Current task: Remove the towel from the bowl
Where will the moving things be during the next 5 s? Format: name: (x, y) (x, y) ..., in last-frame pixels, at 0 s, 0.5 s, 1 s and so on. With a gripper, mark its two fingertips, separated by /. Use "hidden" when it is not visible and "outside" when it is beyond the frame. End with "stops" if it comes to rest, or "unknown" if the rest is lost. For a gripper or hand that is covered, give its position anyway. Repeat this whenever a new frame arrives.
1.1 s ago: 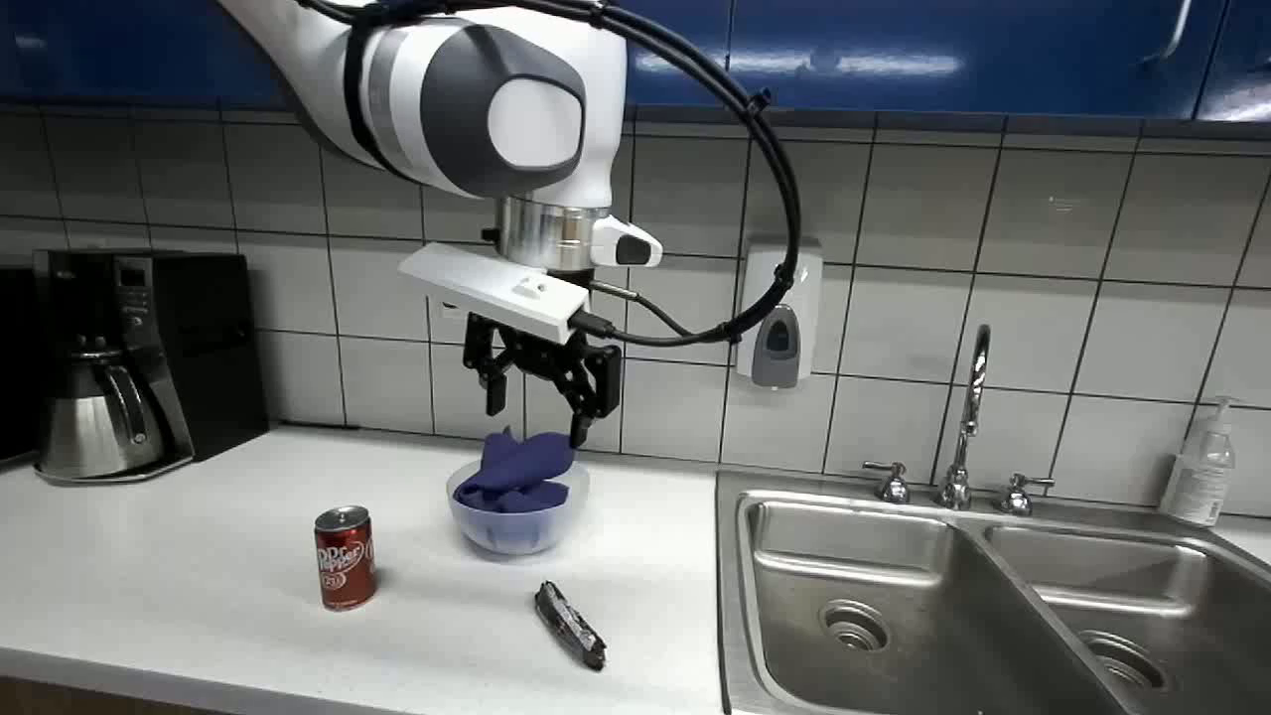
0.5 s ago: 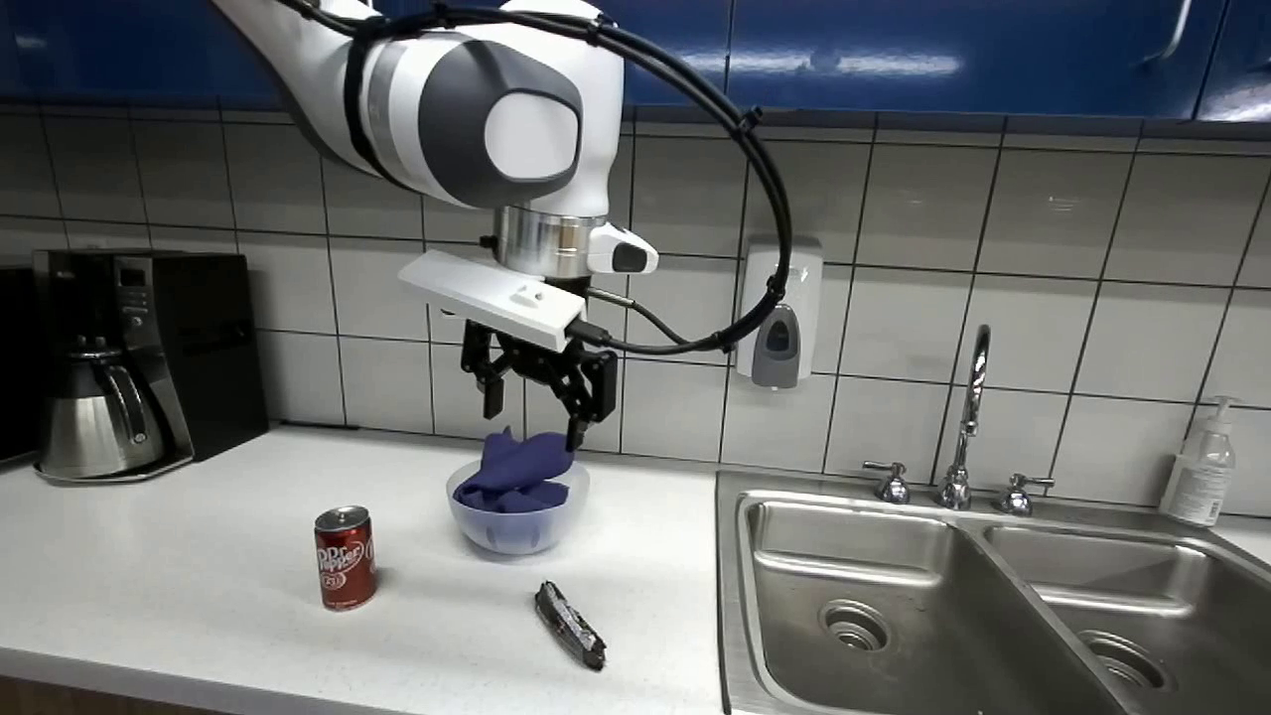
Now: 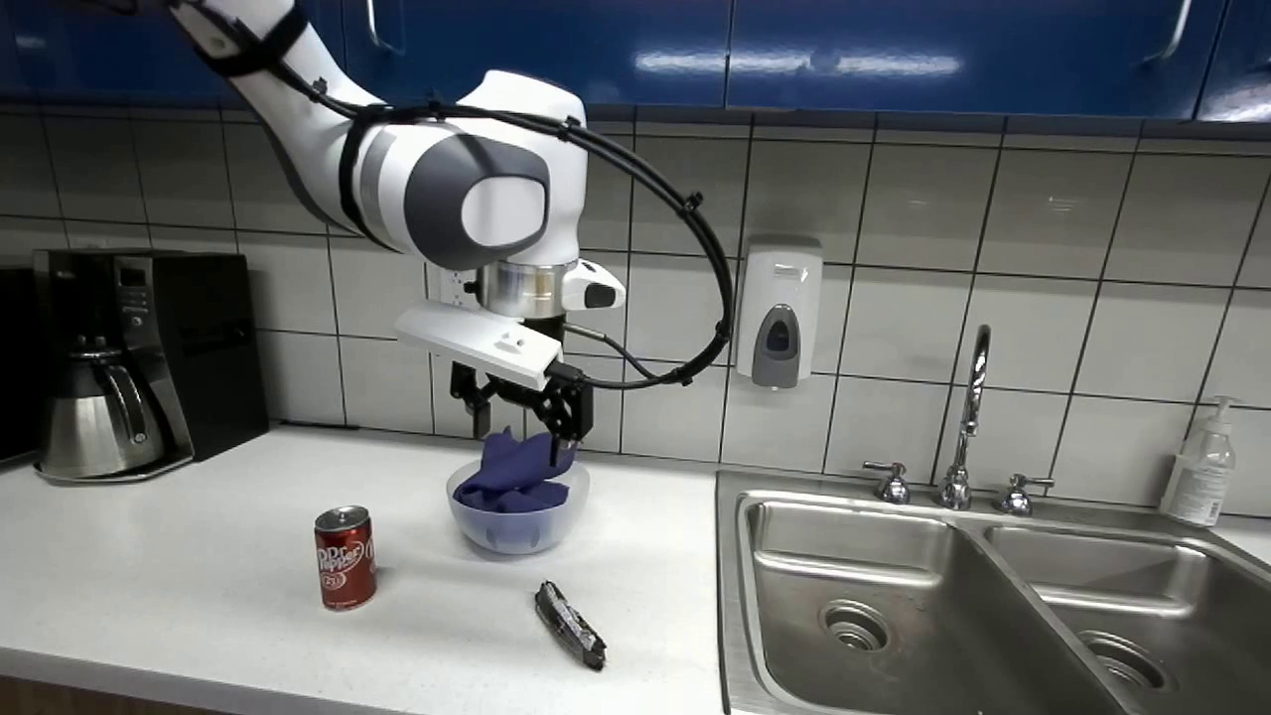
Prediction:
purple towel: (516, 479) (516, 479) (516, 479) (517, 480) (519, 481) (519, 482) (520, 482) (519, 471) (517, 452) (477, 423) (423, 400)
gripper: (556, 461)/(484, 438) (546, 471)/(481, 452) (538, 472)/(479, 454) (533, 493)/(477, 475) (521, 492)/(469, 472) (518, 523)/(466, 504) (512, 522)/(480, 510) (500, 517)/(497, 516) (510, 448)/(506, 447) (468, 392)/(465, 391) (410, 372)/(407, 371)

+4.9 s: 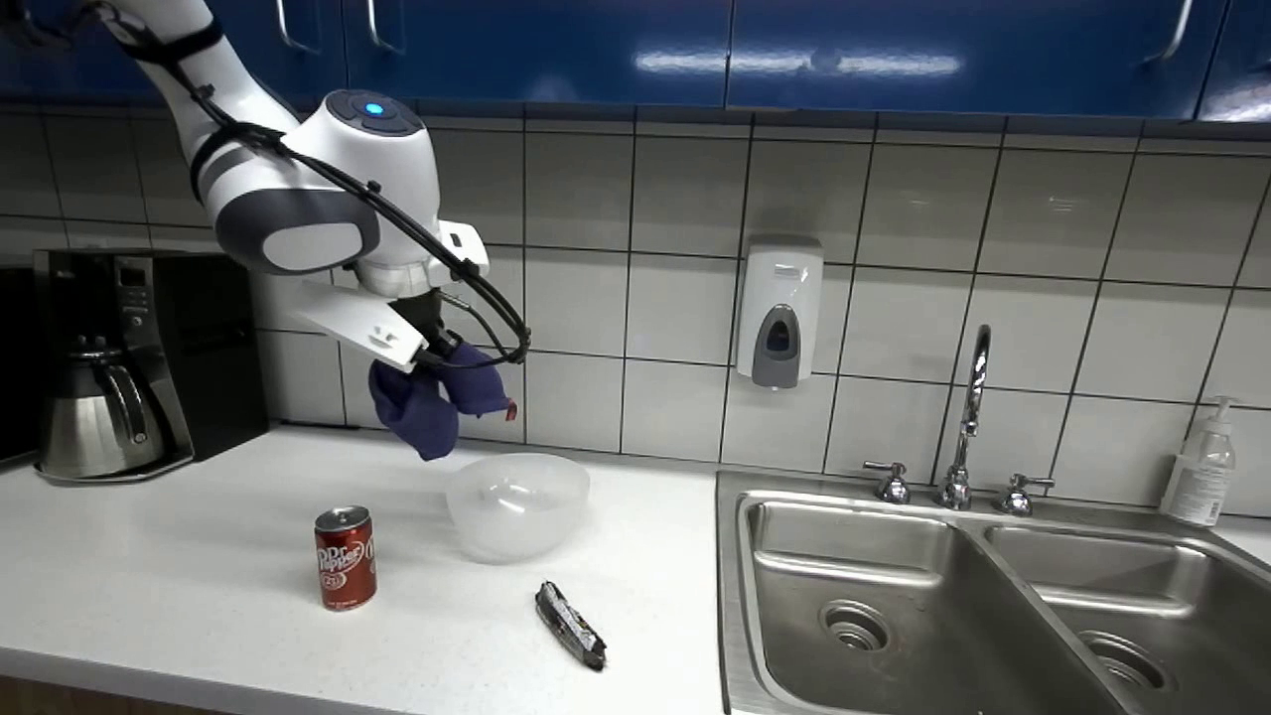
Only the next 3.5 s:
purple towel: (431, 395) (394, 429) (384, 462) (378, 482) (371, 498) stops
gripper: (419, 370)/(416, 369) (372, 422)/(369, 420) (367, 449)/(363, 448) (358, 458)/(351, 457) (385, 463)/(342, 457) (414, 427)/(347, 418) (418, 429)/(341, 422) unknown

